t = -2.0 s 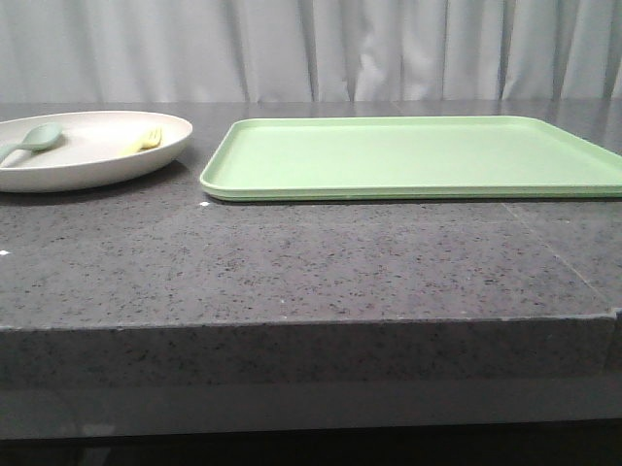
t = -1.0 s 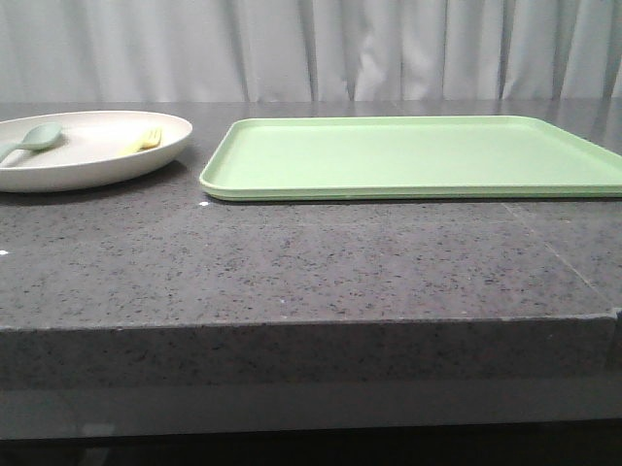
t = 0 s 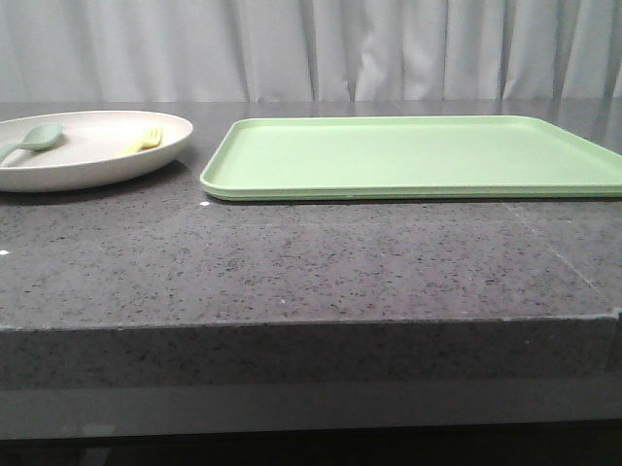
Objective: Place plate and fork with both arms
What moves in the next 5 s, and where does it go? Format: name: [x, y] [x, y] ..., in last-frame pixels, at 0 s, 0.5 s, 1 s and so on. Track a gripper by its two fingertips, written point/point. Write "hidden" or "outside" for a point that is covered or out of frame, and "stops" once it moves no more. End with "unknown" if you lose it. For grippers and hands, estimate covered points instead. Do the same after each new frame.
cream round plate: [80, 150] [80, 150] [80, 150] [80, 150] [80, 150] [80, 150] [80, 150] [79, 150] [82, 149] [91, 146] [102, 141]
yellow fork: [138, 145] [138, 145] [138, 145] [138, 145] [138, 145] [138, 145] [138, 145] [138, 145] [141, 145] [151, 145] [159, 145]
pale green spoon: [22, 145] [22, 145] [22, 145] [22, 145] [22, 145] [22, 145] [22, 145] [22, 145] [28, 143] [39, 138] [50, 131]
robot's left gripper: outside outside outside outside outside outside outside outside outside outside [7, 124]/[9, 123]

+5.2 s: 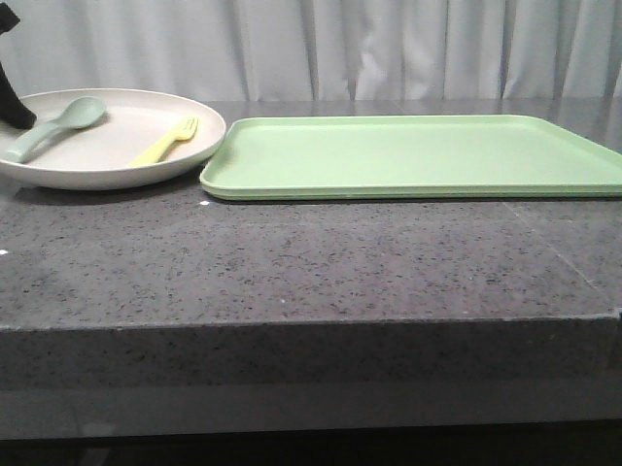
cream round plate: [107, 139] [143, 119] [179, 100] [216, 81] [346, 95] [404, 110] [417, 124] [429, 139] stops
yellow fork: [162, 145] [203, 121] [245, 98] [286, 75] [403, 94] [454, 111] [464, 125] [473, 140] stops
pale green spoon: [54, 128] [90, 112] [126, 95] [162, 79] [284, 93] [339, 106] [353, 120] [366, 134] stops
robot's left gripper: [9, 122]/[11, 121] [5, 102]/[8, 101] [29, 84]/[31, 82] [117, 83]/[119, 81] [246, 94]/[249, 92] [320, 119]/[323, 117] [320, 129]/[323, 128] [307, 136]/[335, 121] outside outside outside

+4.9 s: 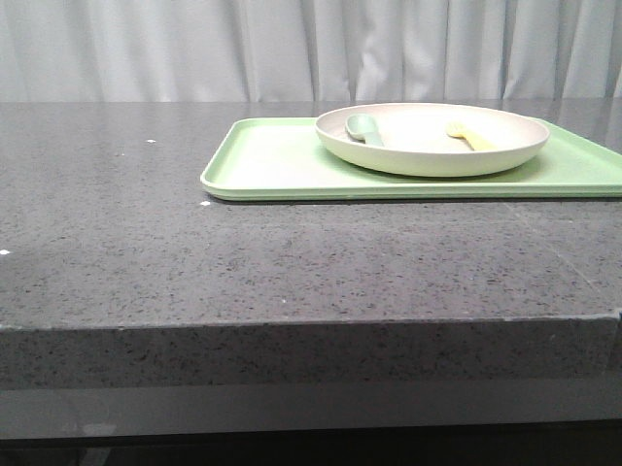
yellow fork: [473, 140] [473, 140] [473, 140] [473, 140] [473, 140] [473, 140] [472, 140] [468, 140] [470, 126] [498, 45] [603, 57]
robot's right gripper: outside outside [524, 33]/[597, 30] [466, 78]/[527, 74] [455, 123]/[501, 120] [462, 129]/[498, 130] [458, 135]/[493, 136] [460, 135]/[481, 137] [462, 136]/[478, 137] [489, 43]/[506, 45] [614, 54]/outside

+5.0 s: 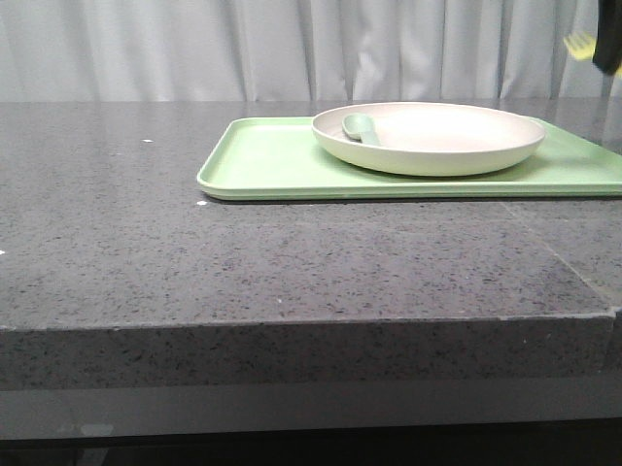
yellow fork: [605, 57] [586, 143] [583, 161] stops
robot's right gripper: [614, 55]/outside [580, 129]/[598, 130] [568, 144]/[592, 146] [596, 62]/outside outside outside outside outside stops

